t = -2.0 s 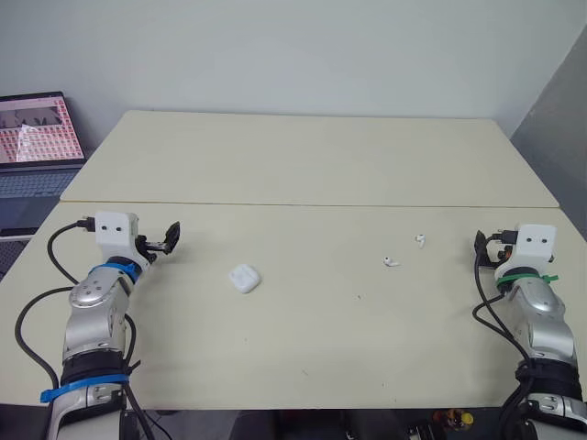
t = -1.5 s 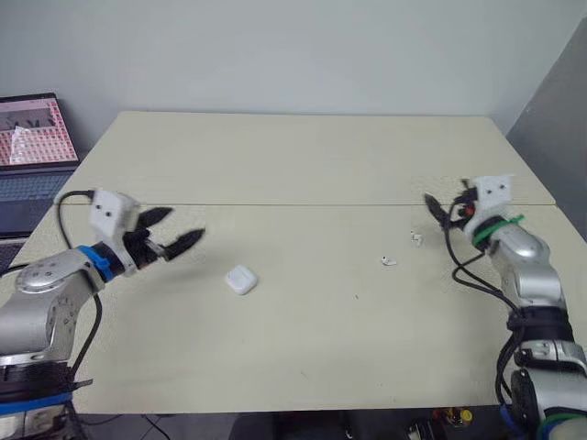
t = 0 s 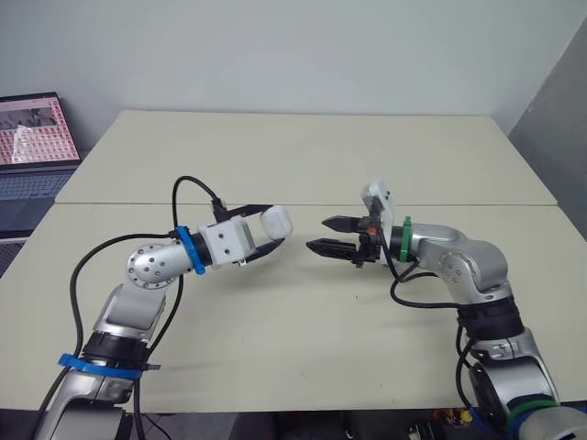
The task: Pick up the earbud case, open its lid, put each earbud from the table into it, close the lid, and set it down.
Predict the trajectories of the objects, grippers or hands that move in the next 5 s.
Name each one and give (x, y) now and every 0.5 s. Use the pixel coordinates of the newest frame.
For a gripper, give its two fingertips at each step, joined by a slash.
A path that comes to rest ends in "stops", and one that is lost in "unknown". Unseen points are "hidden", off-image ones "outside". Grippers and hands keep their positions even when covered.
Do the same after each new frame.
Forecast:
white earbud case: (276, 223) (295, 218) (313, 214) (325, 214) (306, 227) (295, 236) (289, 223) (288, 222) (291, 225) (294, 228) (291, 230)
left gripper: (284, 238)/(274, 206) (290, 242)/(279, 206) (295, 246)/(283, 206) (300, 249)/(287, 208) (298, 246)/(293, 214) (297, 244)/(297, 225) (293, 233)/(288, 218) (292, 233)/(286, 218) (295, 237)/(289, 224) (300, 240)/(292, 230) (299, 242)/(290, 231)
right gripper: (305, 244)/(321, 222) (310, 235)/(324, 218) (315, 227)/(326, 213) (316, 222)/(325, 212) (302, 235)/(306, 222) (294, 242)/(296, 228) (300, 244)/(312, 209) (295, 232)/(315, 197) (327, 246)/(345, 217) (368, 268)/(384, 243) (386, 266)/(392, 256)

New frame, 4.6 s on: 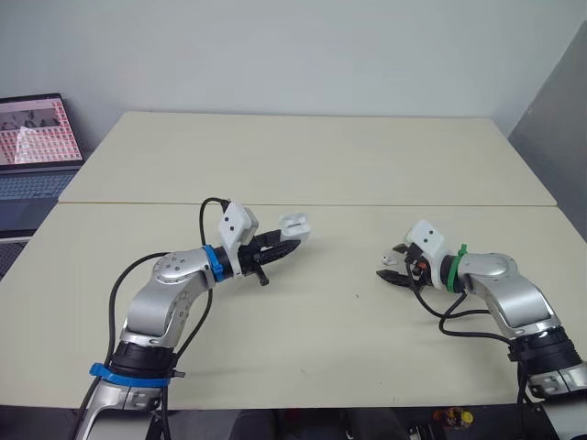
white earbud case: (294, 228) (291, 230) (288, 234) (287, 235) (300, 217) (304, 192) (304, 190) (304, 191) (305, 191) (280, 199) (267, 208)
white earbud: (391, 262) (395, 261) (501, 300) (504, 305) (346, 198) (307, 177) (300, 185) (296, 187) hidden (369, 246) (356, 240)
left gripper: (301, 241)/(293, 231) (298, 242)/(289, 232) (295, 245)/(286, 236) (295, 246)/(285, 236) (309, 229)/(298, 220) (316, 203)/(305, 195) (315, 202)/(304, 193) (314, 203)/(303, 194) (314, 203)/(303, 194) (290, 210)/(279, 202) (278, 218)/(266, 211)
right gripper: (376, 272)/(392, 248) (389, 265)/(393, 258) (495, 306)/(493, 290) (500, 311)/(498, 301) (340, 203)/(346, 192) (301, 179)/(309, 173) (293, 188)/(302, 182) (288, 191)/(299, 184) (293, 198)/(314, 191) (320, 176)/(342, 172) (360, 234)/(377, 211)

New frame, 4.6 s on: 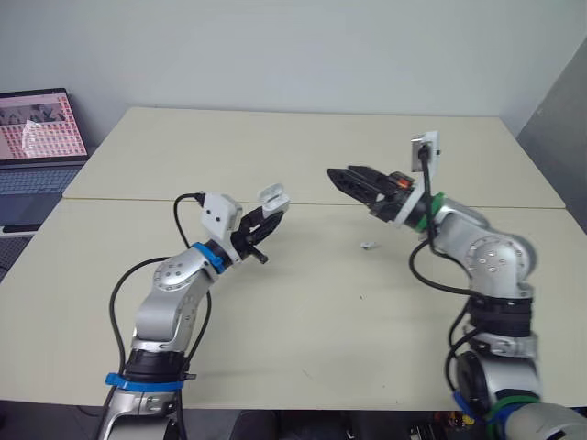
white earbud case: (273, 201) (265, 210) (260, 215) (257, 214) (260, 212) (259, 211) (259, 214) (259, 215) (254, 220) stops
white earbud: (369, 246) (353, 238) (358, 238) (351, 238) (350, 238) (346, 238) (346, 238) (346, 238) (425, 268) (487, 294) (504, 305)
left gripper: (284, 212)/(272, 203) (276, 220)/(264, 213) (271, 226)/(258, 218) (269, 225)/(256, 216) (271, 222)/(259, 214) (271, 222)/(257, 214) (271, 225)/(257, 216) (270, 226)/(257, 218) (265, 230)/(252, 223) stops
right gripper: (327, 170)/(348, 167) (369, 249)/(384, 222) (339, 258)/(358, 235) (350, 242)/(356, 239) (360, 243)/(364, 240) (345, 241)/(360, 220) (340, 244)/(349, 227) (339, 243)/(343, 233) (420, 272)/(424, 264) (482, 299)/(484, 285) (499, 313)/(502, 290)

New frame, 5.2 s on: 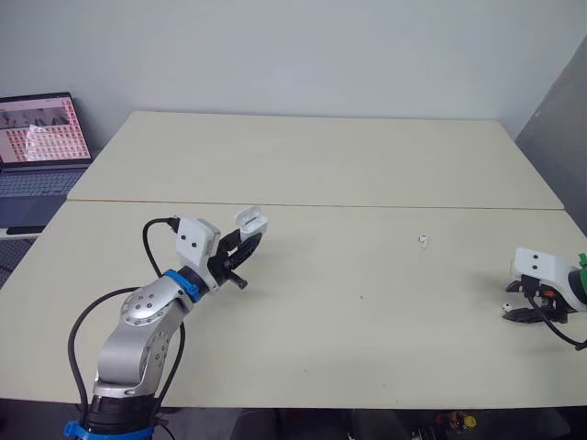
white earbud case: (251, 223) (250, 221) (269, 210) (298, 194) (301, 190) (303, 185) (304, 182) (302, 179) (303, 181) (296, 224) (290, 221)
white earbud: (506, 308) (495, 303) (411, 240) (310, 166) (302, 183) (302, 182) (303, 182) (305, 179) (305, 181) (295, 223) (289, 222)
left gripper: (262, 233)/(249, 225) (261, 232)/(248, 224) (281, 221)/(267, 214) (310, 206)/(296, 198) (311, 202)/(299, 193) (314, 197)/(301, 189) (314, 194)/(301, 188) (311, 191)/(297, 185) (314, 191)/(298, 187) (306, 235)/(293, 226) (300, 232)/(287, 224)
right gripper: (502, 317)/(505, 291) (490, 310)/(494, 294) (405, 245)/(411, 235) (301, 169)/(311, 160) (293, 186)/(305, 179) (294, 183)/(306, 178) (297, 182)/(308, 177) (297, 188)/(315, 183) (302, 200)/(327, 188) (411, 225)/(432, 204) (410, 225)/(435, 203)

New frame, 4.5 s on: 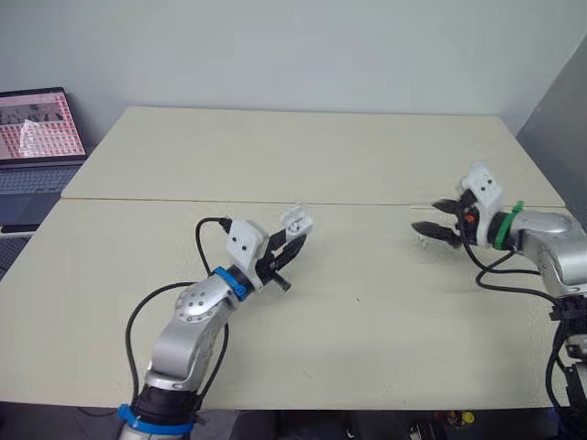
white earbud case: (296, 224) (290, 221) (284, 218) (286, 217) (288, 216) (290, 214) (290, 215) (289, 216) (289, 217) stops
white earbud: (295, 223) (289, 222) (283, 221) (285, 220) (286, 220) (287, 218) (287, 219) (286, 220) (287, 221) stops
white earbud: (424, 240) hidden hidden hidden (411, 235) (409, 232) (408, 234) (409, 238) (427, 279) stops
left gripper: (306, 235)/(293, 226) (300, 232)/(287, 224) (294, 229)/(281, 222) (297, 229)/(283, 221) (299, 228)/(285, 220) (300, 225)/(286, 218) (301, 226)/(286, 219) (300, 227)/(285, 220) (300, 228)/(286, 221) stops
right gripper: (411, 225)/(432, 204) (410, 225)/(435, 203) (409, 225)/(438, 203) (399, 228)/(434, 217) (392, 231)/(428, 229) (398, 229)/(417, 228) (399, 233)/(413, 230) (399, 244)/(410, 234) (423, 290)/(420, 273) (427, 292)/(427, 264) (415, 254)/(441, 240)

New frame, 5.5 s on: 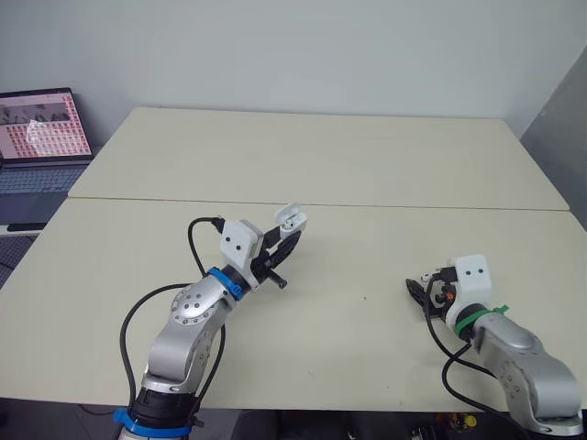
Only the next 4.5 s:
white earbud case: (291, 220) (288, 219) (288, 218) (285, 223) (284, 224) (289, 225) (291, 224) (302, 213) (305, 207) (305, 214)
white earbud: (289, 224) (286, 223) (286, 221) (283, 226) (282, 227) (287, 229) (289, 228) (298, 214) (299, 208) (300, 214)
white earbud: (427, 279) hidden (473, 273) (484, 300) (487, 302) (484, 301) (448, 268) (326, 164) (317, 189) (314, 202)
left gripper: (302, 231)/(287, 224) (299, 230)/(284, 223) (299, 229)/(284, 221) (296, 234)/(282, 226) (295, 234)/(281, 226) (300, 235)/(285, 228) (302, 234)/(287, 228) (312, 225)/(300, 216) (315, 220)/(303, 211) (316, 225)/(304, 217)
right gripper: (406, 280)/(440, 270) (415, 278)/(430, 273) (456, 278)/(463, 269) (480, 306)/(479, 296) (484, 309)/(481, 288) (482, 307)/(478, 286) (444, 273)/(445, 263) (317, 167)/(328, 158) (309, 191)/(318, 183) (306, 203)/(316, 194)

